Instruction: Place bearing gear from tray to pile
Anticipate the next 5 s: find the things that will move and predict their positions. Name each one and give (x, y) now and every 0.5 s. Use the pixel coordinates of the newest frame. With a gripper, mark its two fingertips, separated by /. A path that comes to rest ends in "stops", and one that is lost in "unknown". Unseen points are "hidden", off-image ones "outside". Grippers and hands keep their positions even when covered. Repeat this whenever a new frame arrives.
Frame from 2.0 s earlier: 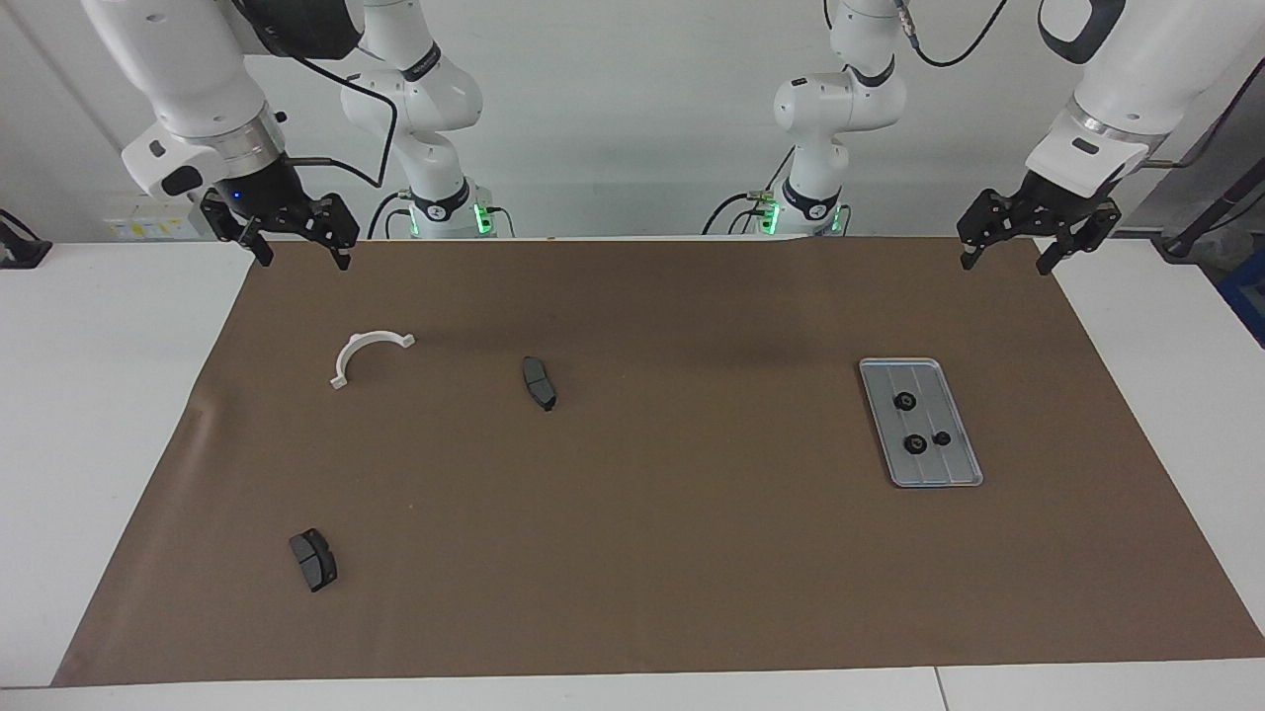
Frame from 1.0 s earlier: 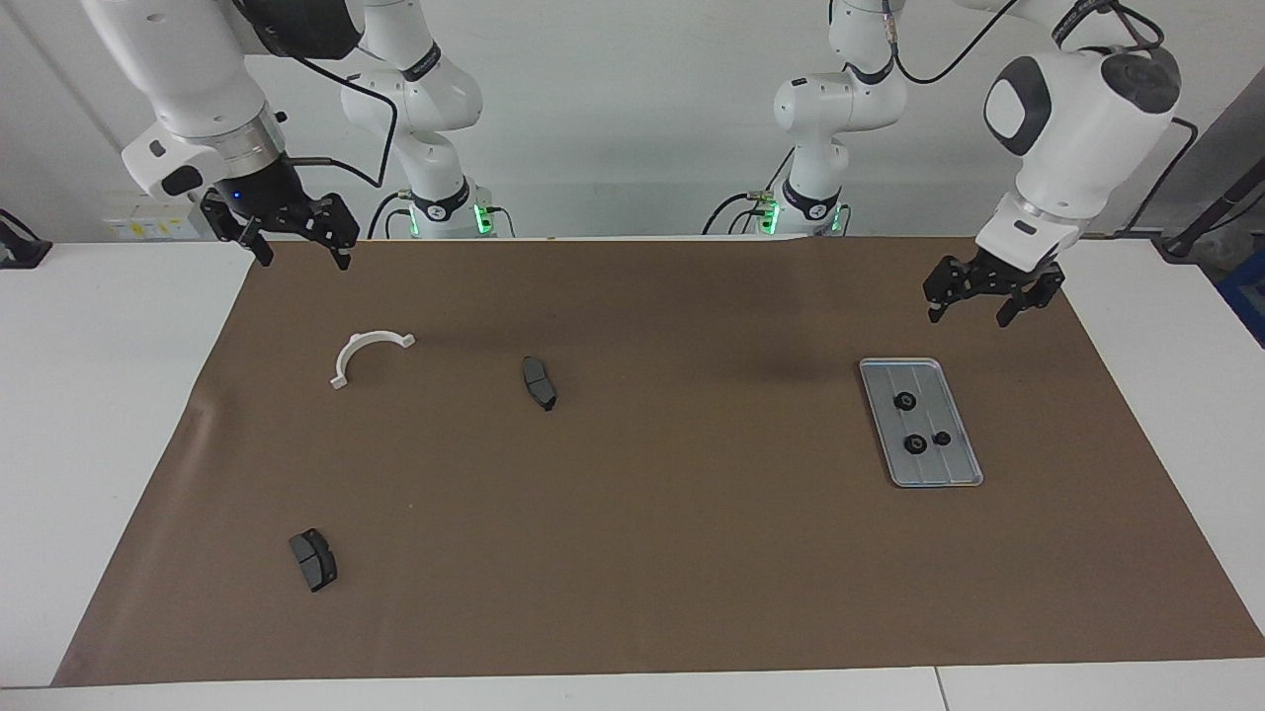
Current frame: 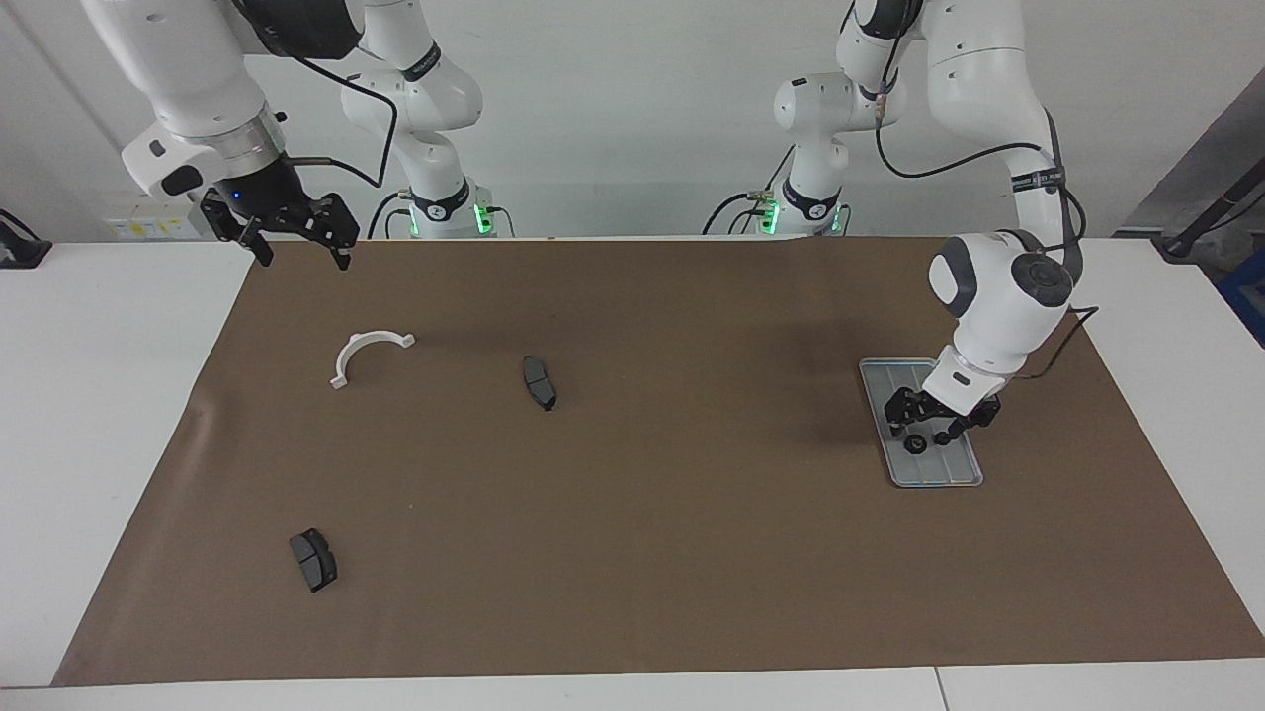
black bearing gear: (915, 444) (915, 444) (915, 444) (915, 444) (915, 444) (915, 444) (900, 443) (788, 428) (676, 411) (656, 423) (656, 423)
robot's left gripper: (901, 435)/(955, 436) (901, 437)/(953, 439) (902, 438)/(949, 439) (902, 443)/(940, 443) (904, 445)/(934, 446) (909, 447)/(929, 447) (912, 449)/(932, 448) (777, 438)/(796, 433) (662, 408)/(684, 403) (688, 430)/(740, 418) (872, 444)/(923, 431)

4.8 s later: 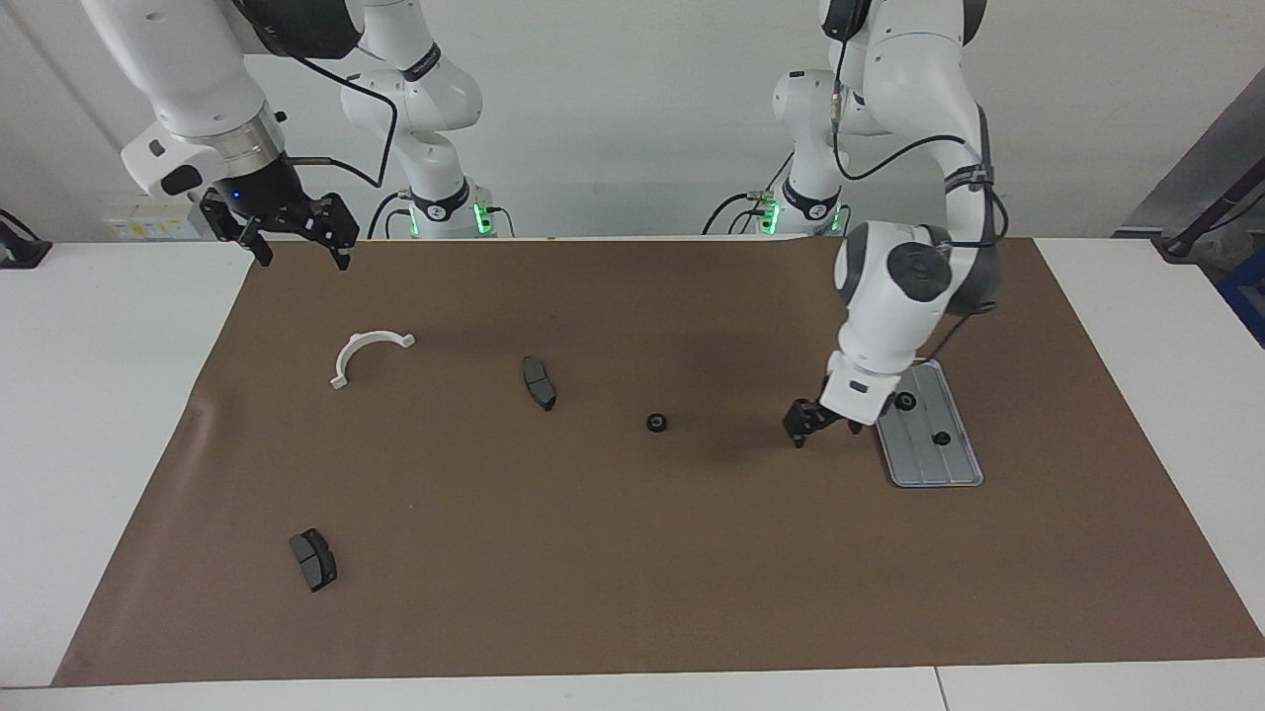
black bearing gear: (656, 423) (656, 423) (656, 423) (656, 423) (656, 423) (656, 423) (656, 423) (652, 423) (612, 423) (476, 429) (384, 451)
small black bearing gear: (941, 438) (941, 438) (941, 438) (941, 438) (941, 438) (941, 438) (941, 438) (884, 443) (800, 438) (702, 423) (688, 429)
robot's left gripper: (798, 445)/(850, 432) (915, 439)/(965, 428) (924, 441)/(966, 432) (930, 443)/(959, 437) (939, 447)/(964, 441) (942, 451)/(961, 446) (945, 452)/(957, 449) (937, 455)/(948, 451) (789, 447)/(801, 444) (682, 422)/(702, 418) (696, 435)/(745, 420)
robot's right gripper: (268, 260)/(340, 264) (334, 291)/(404, 290) (514, 375)/(575, 374) (615, 411)/(670, 407) (627, 430)/(680, 426) (628, 427)/(678, 423) (636, 429)/(668, 427) (642, 430)/(661, 428) (618, 433)/(638, 431) (461, 432)/(484, 430) (359, 458)/(381, 454)

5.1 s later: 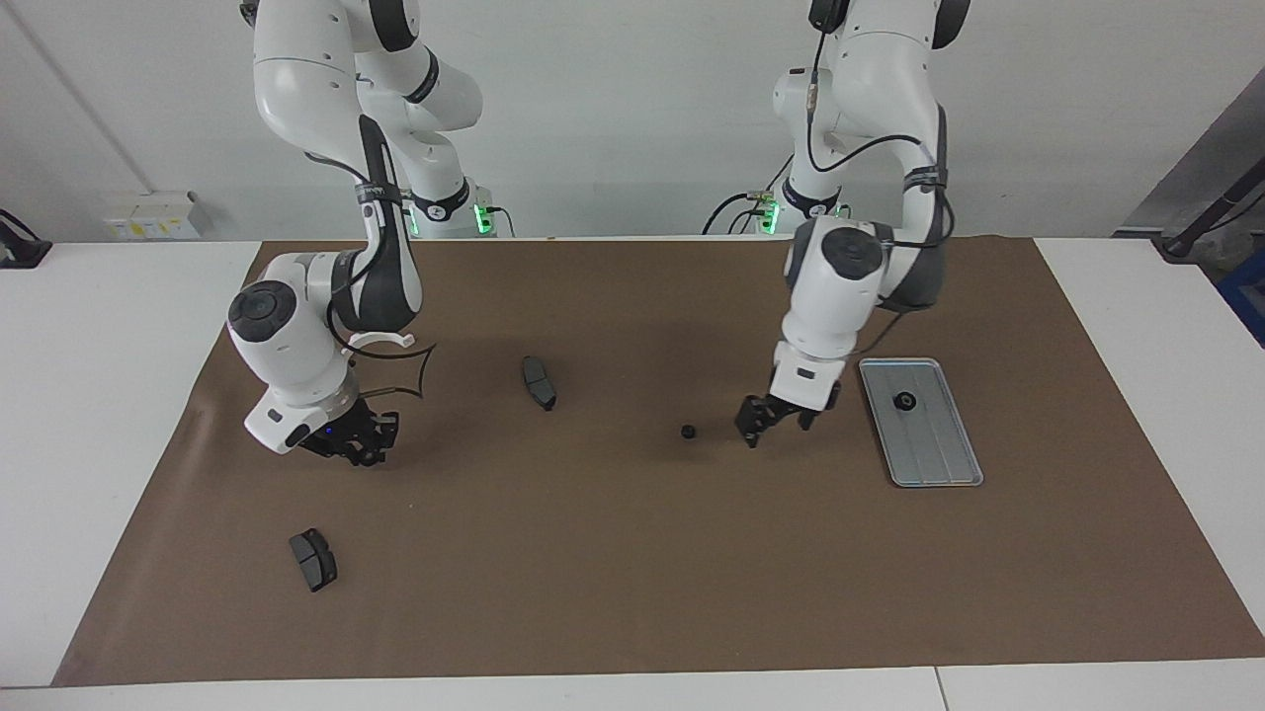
small black bearing gear: (688, 431) (688, 431) (688, 431) (688, 431) (688, 431) (688, 431) (688, 431) (688, 431) (672, 436) (572, 454) (465, 496)
black bearing gear: (903, 401) (903, 401) (903, 401) (903, 401) (900, 402) (879, 410) (833, 416) (765, 417) (754, 418) (732, 415) (656, 422)
robot's left gripper: (749, 445)/(798, 429) (895, 432)/(945, 423) (898, 415)/(947, 409) (894, 410)/(933, 406) (903, 411)/(921, 409) (908, 417)/(927, 414) (835, 426)/(853, 421) (759, 425)/(777, 419) (752, 429)/(769, 422) (736, 427)/(754, 420) (647, 394)/(685, 386)
robot's right gripper: (356, 461)/(378, 458) (352, 464)/(394, 458) (437, 457)/(497, 449) (584, 416)/(642, 410) (659, 427)/(712, 419) (663, 435)/(706, 428) (675, 438)/(700, 433) (681, 438)/(694, 435) (667, 442)/(680, 440) (567, 457)/(582, 456) (451, 500)/(466, 500)

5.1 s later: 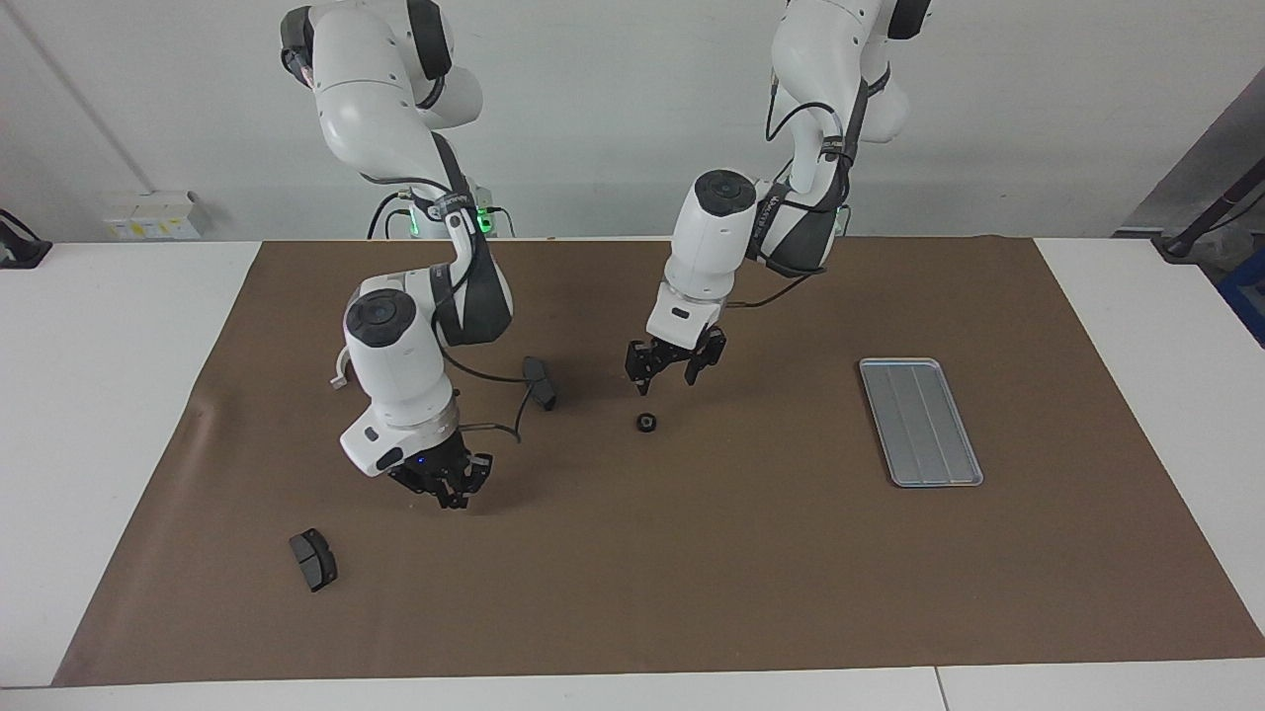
small black bearing gear: (453, 502) (421, 513) (433, 517) stops
black bearing gear: (646, 423) (648, 423) (648, 423) (648, 423) (648, 423) (648, 423) (648, 423) (648, 423) (627, 428) (518, 427) (447, 428)
robot's left gripper: (645, 394)/(687, 385) (802, 434)/(842, 410) (981, 357)/(1027, 338) (964, 285)/(1018, 273) (950, 278)/(1008, 271) (929, 254)/(992, 249) (939, 254)/(1001, 247) (939, 254)/(1001, 247) (935, 254)/(997, 247) stops
robot's right gripper: (445, 504)/(460, 504) (412, 516)/(427, 516) (411, 519)/(440, 518) (436, 495)/(497, 489) (566, 440)/(625, 434) (627, 420)/(681, 412) (633, 428)/(672, 423) (641, 429)/(661, 426) (620, 434)/(641, 432) (510, 425)/(533, 424) (428, 439)/(449, 436)

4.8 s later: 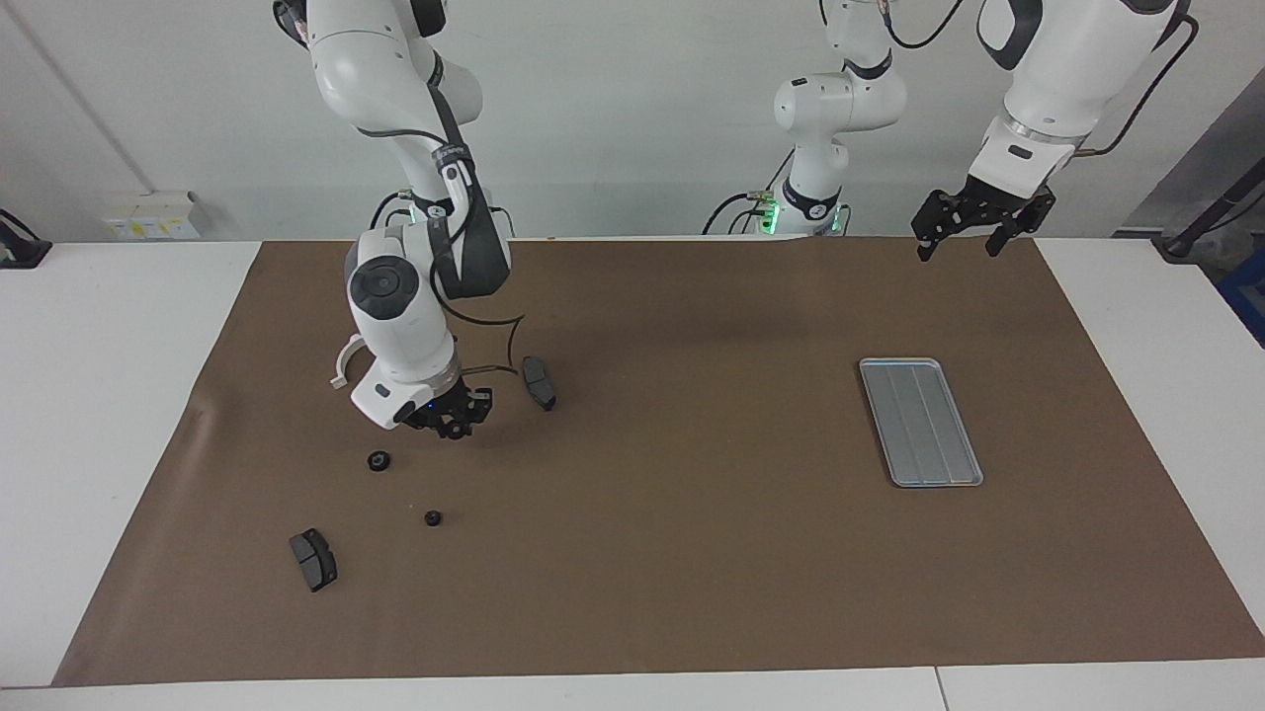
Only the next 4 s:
black bearing gear: (455, 429) (429, 427) stops
robot's right gripper: (445, 434)/(467, 432) (417, 433)/(438, 430) (393, 428)/(449, 422) (342, 405)/(406, 407) (262, 318)/(331, 326) (212, 267)/(283, 277) (221, 269)/(291, 278) (235, 265)/(305, 273) (248, 264)/(317, 271)

